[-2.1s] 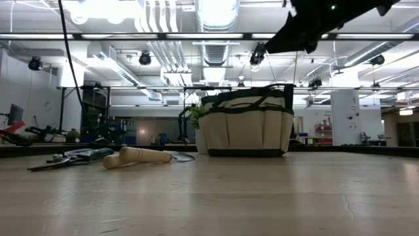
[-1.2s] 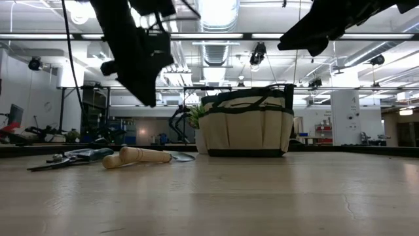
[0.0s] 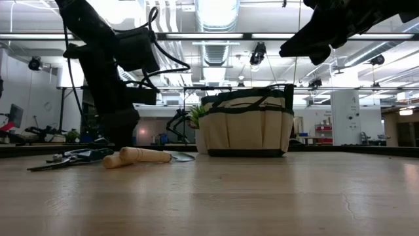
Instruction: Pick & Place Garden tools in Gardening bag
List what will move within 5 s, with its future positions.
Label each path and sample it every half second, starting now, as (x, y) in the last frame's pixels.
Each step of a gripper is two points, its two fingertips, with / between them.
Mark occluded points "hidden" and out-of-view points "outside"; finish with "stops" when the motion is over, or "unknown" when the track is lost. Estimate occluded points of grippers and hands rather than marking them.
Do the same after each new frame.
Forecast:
dark green pruning shears: (75, 158) (75, 158) (76, 158) (83, 152) (120, 138) (147, 123) (161, 114) (162, 112) (166, 107) (172, 96) (179, 86)
wide trowel with wooden handle: (155, 155) (155, 155) (155, 155) (155, 155) (158, 155) (159, 155) (159, 155) (159, 155) (167, 155) (187, 155) (207, 155)
narrow trowel with wooden handle: (134, 159) (134, 159) (134, 159) (134, 159) (137, 159) (138, 159) (138, 159) (138, 159) (149, 159) (174, 159) (198, 158)
robot's left gripper: (130, 153)/(132, 157) (129, 160)/(130, 162) (137, 158)/(137, 158) (158, 127)/(158, 127) (186, 78)/(186, 78) (196, 52)/(196, 52) (199, 34)/(199, 34) (199, 33)/(199, 33) (201, 31)/(201, 31) (197, 22)/(197, 22) (186, 14)/(186, 14)
robot's right gripper: (282, 51)/(280, 54) (281, 51)/(280, 54) (282, 52)/(281, 55) (281, 51)/(280, 54) (272, 32)/(268, 41) (227, 35)/(225, 48) (207, 19)/(209, 34) (205, 16)/(206, 29) (205, 19)/(206, 25) (220, 17)/(219, 24) (228, 6)/(226, 15)

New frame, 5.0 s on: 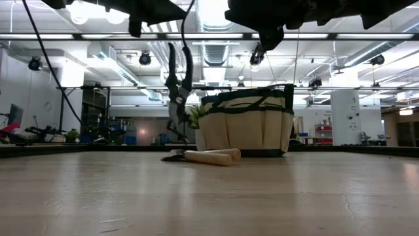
dark green pruning shears: (179, 86) (183, 86) (191, 85) (208, 77) (207, 86) (200, 95) (197, 96) (201, 99) (203, 102) stops
robot's left gripper: (186, 14)/(186, 14) (178, 27)/(178, 27) (194, 30)/(194, 30) (217, 26)/(217, 26) (217, 29)/(217, 29) (205, 43)/(205, 43) (193, 47)/(193, 47) (202, 46)/(202, 46) (213, 54)/(213, 54) (214, 67)/(214, 67) (219, 67)/(219, 67)
robot's right gripper: (228, 6)/(226, 15) (232, 2)/(229, 11) (235, 1)/(231, 10) (238, 4)/(234, 12) (240, 4)/(235, 13) (240, 7)/(236, 14) stops

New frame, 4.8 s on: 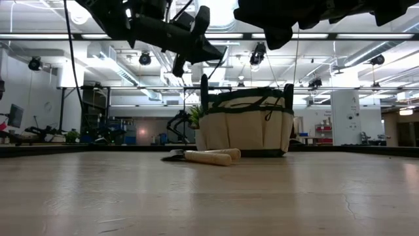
narrow trowel with wooden handle: (198, 158) (198, 158) (198, 158) (198, 158) (198, 158) (198, 158) (198, 158) (198, 158) (198, 158) (194, 158) (187, 159)
robot's left gripper: (221, 56)/(221, 56) (223, 61)/(223, 61) (217, 73)/(219, 71) (218, 49)/(221, 41) (223, 5)/outside (211, 45)/(213, 38) (215, 47)/(217, 40) (214, 47)/(216, 40) (215, 42)/(218, 34) (215, 44)/(217, 36) (213, 48)/(216, 39)
robot's right gripper: (239, 7)/(236, 15) (239, 7)/(236, 14) (240, 7)/(236, 15) (246, 11)/(242, 17) (271, 15)/(267, 22) (275, 51)/(271, 56) (247, 100)/(249, 105) (227, 138)/(233, 139) (225, 152)/(231, 153) (228, 154)/(233, 154) (230, 152)/(230, 152)

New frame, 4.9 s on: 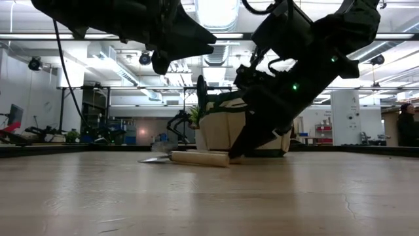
wide trowel with wooden handle: (198, 153) (202, 155) (202, 154) (199, 155) (198, 155) (192, 147) (217, 125) (253, 69) (277, 4) (270, 1) (264, 0)
robot's left gripper: (213, 48)/(216, 39) (213, 48)/(215, 39) (213, 48)/(216, 39) (213, 47)/(216, 39) (213, 47)/(216, 38) (213, 47)/(216, 38) (214, 41)/(216, 34) (210, 15)/(207, 10) outside outside outside
robot's right gripper: (231, 155)/(232, 155) (231, 144)/(231, 144) (225, 140)/(229, 142) (223, 154)/(229, 154) (225, 164)/(227, 163) (224, 158)/(225, 157) (242, 130)/(243, 129) (309, 65)/(305, 69) (329, 6)/(324, 13) (312, 4)/(308, 10) (307, 2)/(303, 9)

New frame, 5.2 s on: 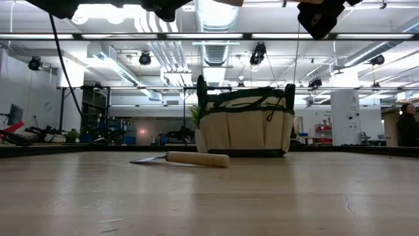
wide trowel with wooden handle: (263, 0) (272, 1) (270, 11) (254, 34) (239, 57) (223, 81) (226, 65) (225, 70) (222, 79) (222, 81) (228, 87)
robot's left gripper: outside outside outside (212, 4)/(212, 4) (206, 40)/(206, 40) (206, 57)/(206, 57) (207, 40)/(207, 40) (209, 52)/(209, 52) (211, 43)/(211, 43) (207, 56)/(207, 56) (218, 64)/(218, 64)
robot's right gripper: outside/(302, 7) outside/(301, 10) (322, 36)/(313, 49) (338, 64)/(330, 76) (336, 67)/(328, 78) (331, 62)/(324, 74) (331, 62)/(324, 74) (331, 65)/(324, 76) (329, 66)/(322, 78) (329, 66)/(322, 77) (326, 63)/(319, 75)

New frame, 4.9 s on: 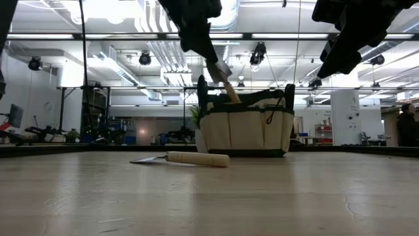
wide trowel with wooden handle: (227, 86) (235, 89) (231, 98) (230, 102) (230, 102) (230, 102) (230, 102) hidden hidden (230, 102) (230, 102)
narrow trowel with wooden handle: (183, 159) (183, 159) (183, 159) (183, 159) (183, 159) (183, 159) (183, 159) (177, 159) (189, 144) hidden hidden
robot's left gripper: (213, 62)/(213, 62) (224, 70)/(224, 70) (231, 68)/(233, 66) (229, 57)/(231, 52) outside outside outside outside outside outside outside
robot's right gripper: (328, 65)/(321, 77) (326, 63)/(319, 75) (326, 64)/(319, 76) (314, 51)/(307, 66) (306, 42)/(294, 58) (242, 92)/(242, 98) (206, 146)/(213, 145) (201, 163)/(206, 161) (217, 163)/(217, 163) (290, 67)/(286, 71) outside

